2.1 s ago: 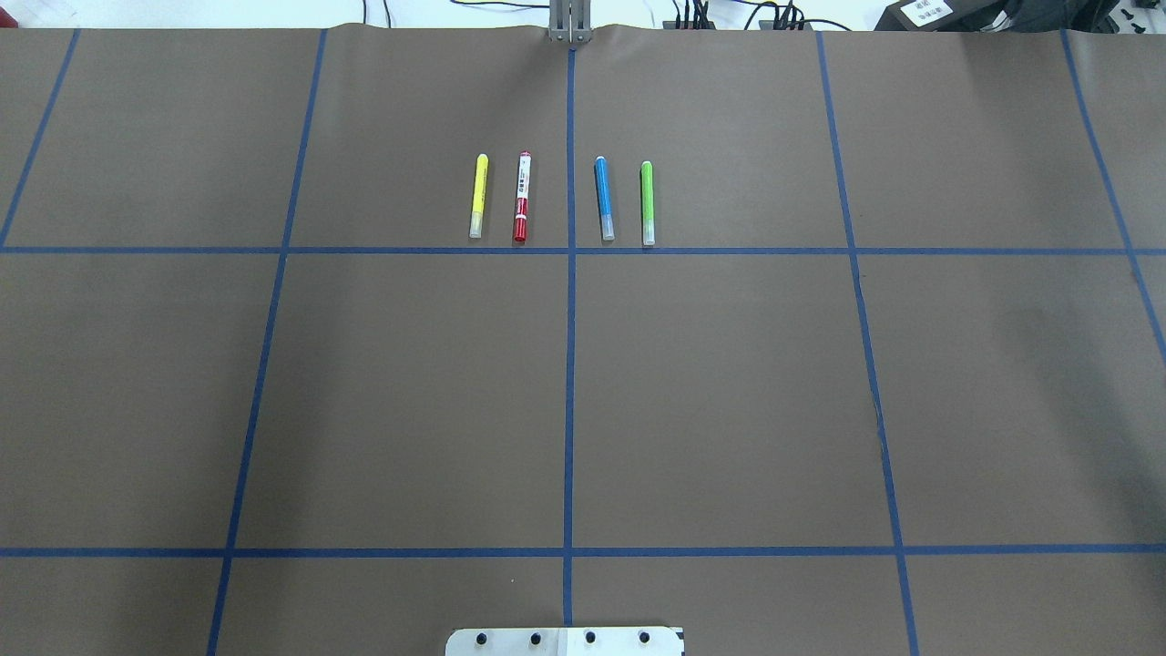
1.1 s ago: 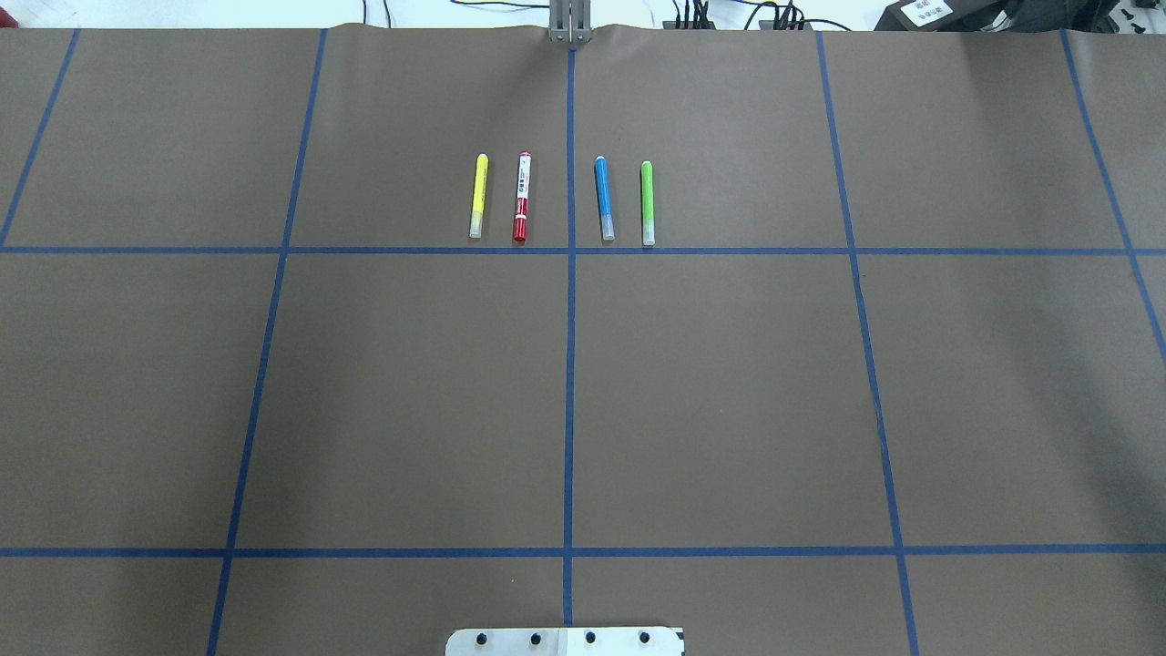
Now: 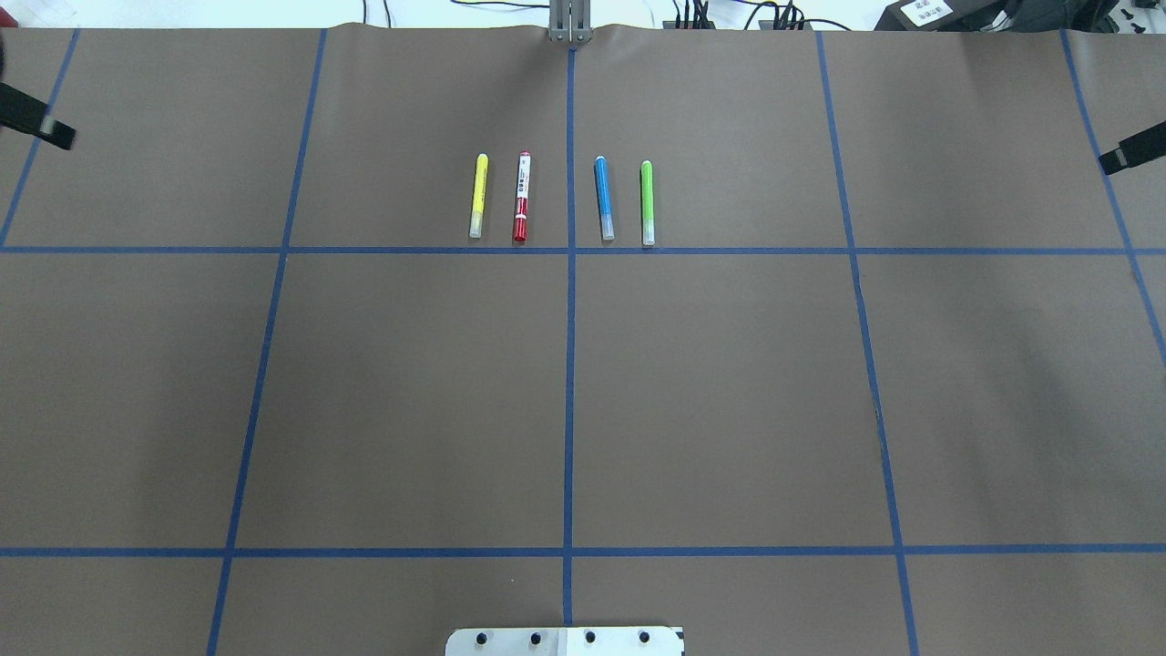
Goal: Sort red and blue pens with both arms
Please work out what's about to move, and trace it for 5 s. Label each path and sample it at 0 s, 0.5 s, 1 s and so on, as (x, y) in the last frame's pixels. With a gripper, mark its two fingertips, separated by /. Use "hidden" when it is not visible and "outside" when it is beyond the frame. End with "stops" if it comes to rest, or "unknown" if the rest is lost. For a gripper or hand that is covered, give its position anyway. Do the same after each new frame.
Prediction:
red and white pen: (523, 197) (523, 197) (523, 197) (523, 197) (523, 197) (523, 197) (528, 197) (527, 197) (536, 189) (534, 174) (408, 138)
robot's left gripper: (34, 137)/(95, 150) (241, 150)/(300, 160) (371, 159)/(434, 163) (458, 181)/(520, 184) (495, 228)/(550, 232) (517, 230)/(554, 232) (524, 232)/(547, 232) (527, 233)/(539, 233) (536, 226)/(548, 226) (542, 215)/(555, 216) (466, 201)/(480, 203)
robot's right gripper: (1096, 166)/(1163, 141) (1010, 173)/(1072, 149) (1003, 176)/(1064, 151) stops

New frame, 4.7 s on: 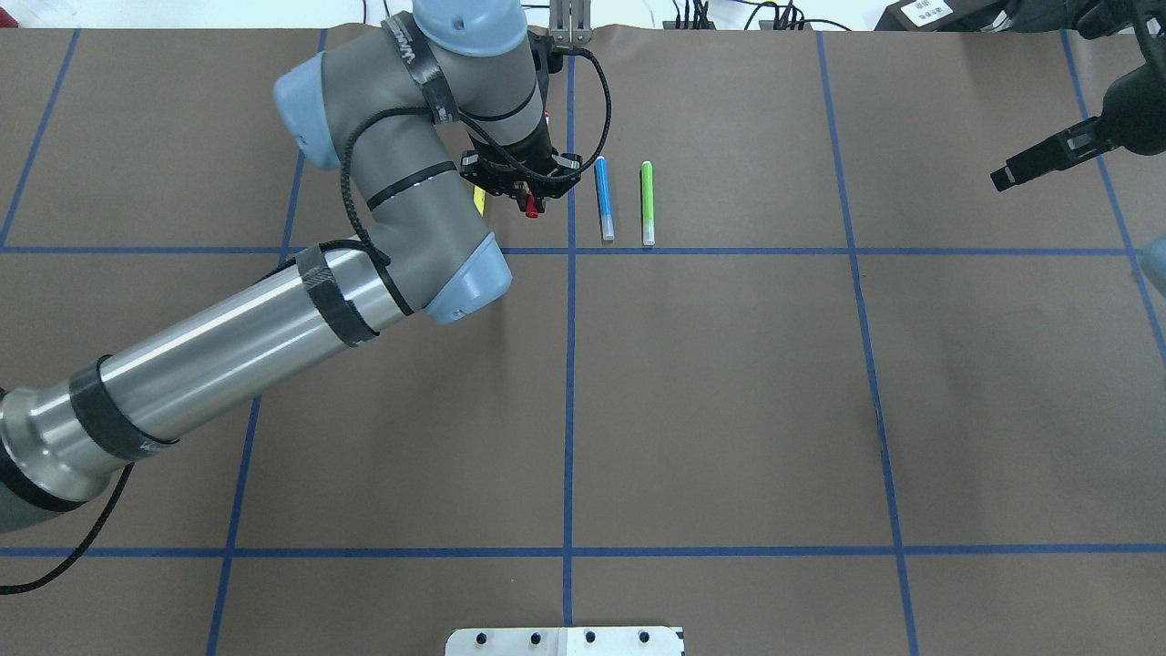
red and white pen: (530, 168) (320, 117) (111, 67) hidden hidden hidden hidden hidden hidden hidden hidden
robot's left gripper: (527, 206)/(541, 206) (387, 200)/(402, 203) (116, 157)/(134, 165) outside outside outside outside outside outside outside outside

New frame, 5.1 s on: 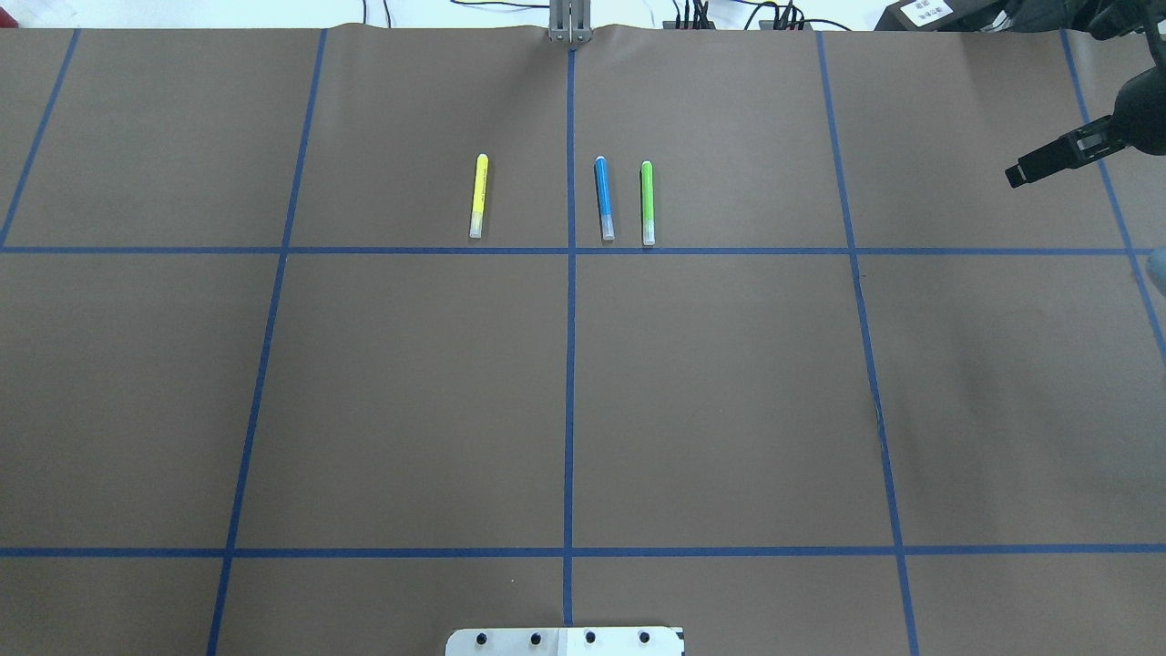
robot's right gripper: (1011, 178)/(1076, 152) (1010, 176)/(1075, 150) (1010, 176)/(1074, 150) (1010, 176)/(1074, 150) (1010, 178)/(1075, 153) (1010, 183)/(1074, 159) (973, 186)/(1037, 166) (817, 200)/(884, 191) (671, 202)/(739, 201) (586, 197)/(652, 195) (572, 210)/(635, 207)

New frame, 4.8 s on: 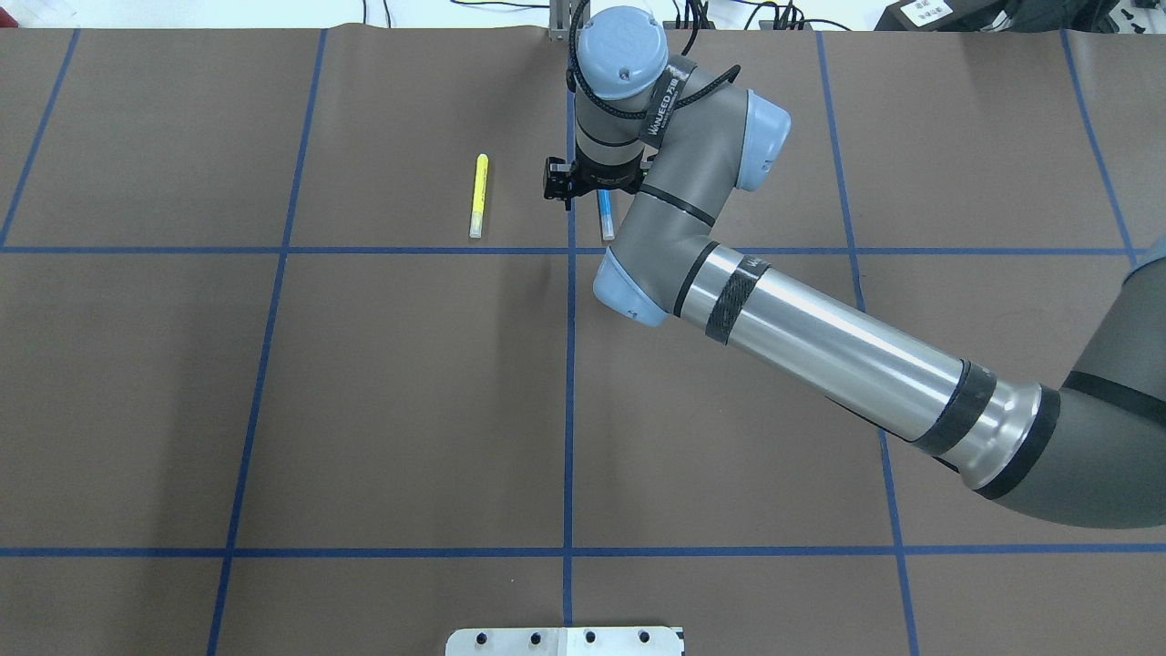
blue pen: (603, 199) (603, 199) (603, 199) (603, 199) (603, 199) (601, 197) (587, 183) (594, 143) (638, 122) (774, 107) (1014, 108)
robot's right gripper: (572, 205)/(636, 202) (576, 216)/(634, 212) (590, 220)/(621, 218) (592, 224)/(621, 222) (594, 228)/(615, 226) (597, 228)/(611, 227) (581, 216)/(592, 215) (582, 180)/(594, 180) (661, 151)/(674, 151) (811, 136)/(826, 134) (1017, 144)/(1032, 142)

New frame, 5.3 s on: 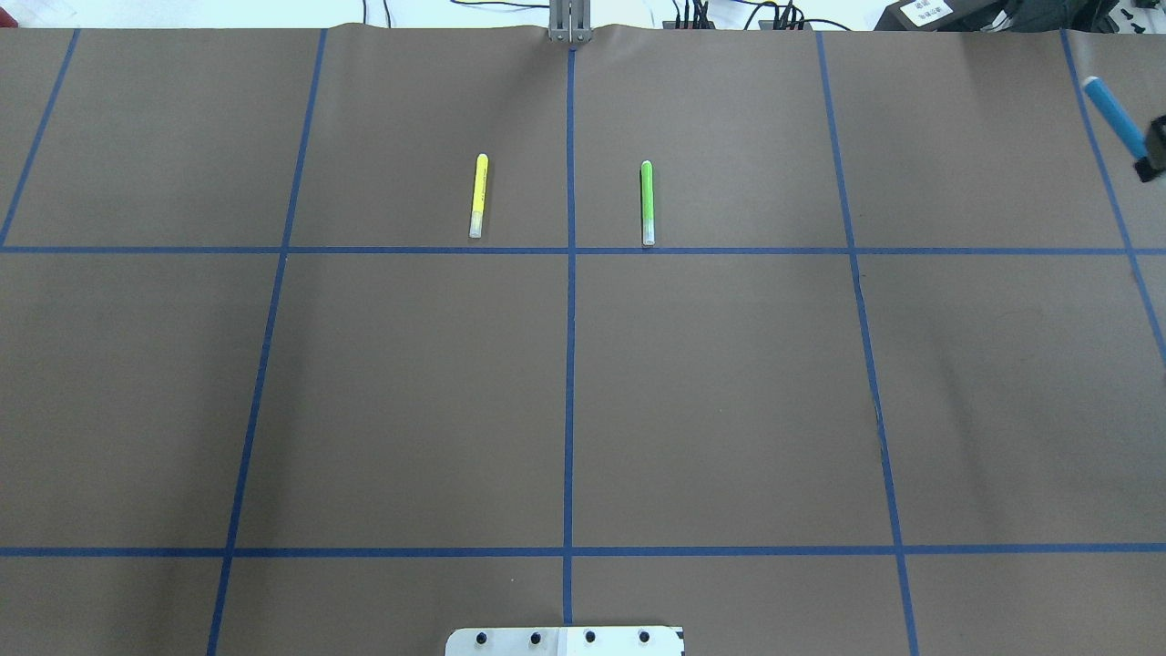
robot's right gripper: (1140, 174)/(1157, 170) outside outside outside outside outside outside outside outside outside outside

